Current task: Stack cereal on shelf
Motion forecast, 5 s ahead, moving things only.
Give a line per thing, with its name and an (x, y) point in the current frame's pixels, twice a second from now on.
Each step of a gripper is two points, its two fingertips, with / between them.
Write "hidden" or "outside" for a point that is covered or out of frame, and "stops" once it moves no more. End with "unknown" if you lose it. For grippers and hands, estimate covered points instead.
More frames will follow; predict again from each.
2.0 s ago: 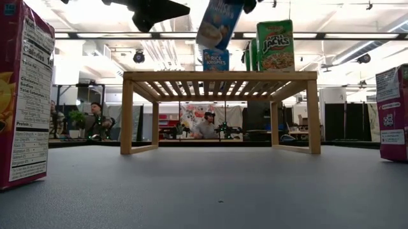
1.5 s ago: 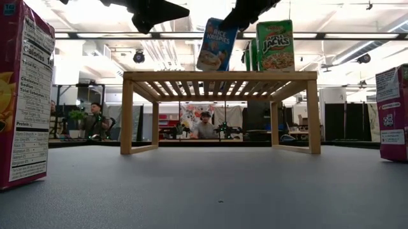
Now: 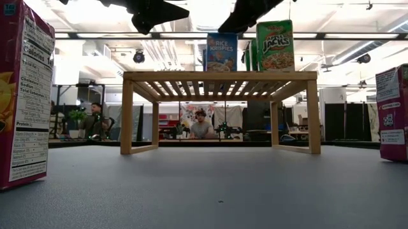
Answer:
robot's left gripper: (187, 13)/outside (187, 13)/outside (186, 16)/(185, 0) (191, 23)/(192, 9) stops
robot's right gripper: (220, 33)/(218, 37) (214, 41)/(213, 44) (215, 38)/(213, 41) (218, 33)/(216, 37) (218, 34)/(217, 38) (220, 42)/(220, 46) (218, 40)/(217, 42) (217, 40)/(216, 42) (214, 44)/(213, 45) stops

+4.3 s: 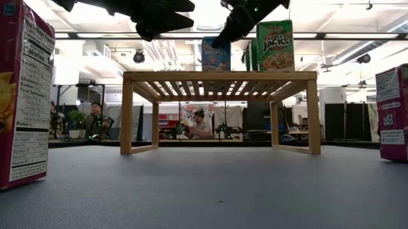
robot's left gripper: (192, 23)/(192, 8) (192, 23)/(192, 8) (192, 23)/(192, 8) (192, 23)/(192, 8) (192, 24)/(192, 10) (193, 27)/(193, 13) (177, 39)/(176, 24) (128, 33)/(124, 14) (80, 38)/(69, 14) (20, 19)/outside (1, 12)/outside
robot's right gripper: (215, 45)/(214, 46) (216, 46)/(215, 47) (216, 45)/(216, 47) (217, 33)/(217, 37) (222, 14)/(222, 19) outside outside outside outside outside outside

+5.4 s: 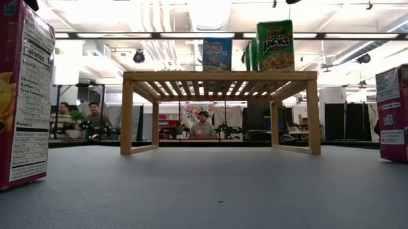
robot's left gripper: (1, 13)/outside outside outside outside outside outside outside outside outside outside outside

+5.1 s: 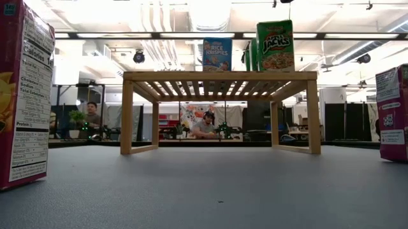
blue Rice Krispies box: hidden hidden hidden hidden (49, 17) (78, 14) (118, 12) (158, 10) (186, 8) (196, 6) (200, 9)
robot's left gripper: outside outside outside outside outside outside outside outside outside outside (185, 0)/outside

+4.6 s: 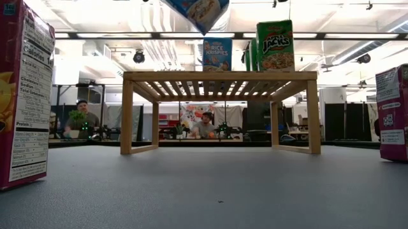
blue Rice Krispies box: (198, 5) (201, 10) (198, 15) (197, 15) (199, 14) (200, 13) (200, 14) (201, 14) (214, 9) (221, 5) (222, 3)
robot's left gripper: outside (185, 1)/outside outside outside outside outside outside outside outside outside outside

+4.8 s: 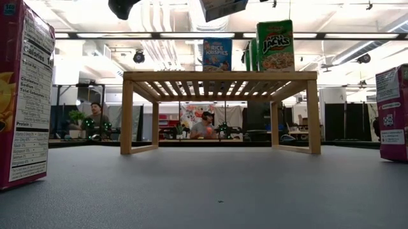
blue Rice Krispies box: (222, 3) (222, 3) (223, 3) (223, 3) (223, 3) (223, 3) (223, 3) (222, 3) (223, 4) (221, 7) (213, 17)
robot's left gripper: outside outside outside outside outside outside outside outside outside outside (202, 23)/(204, 16)

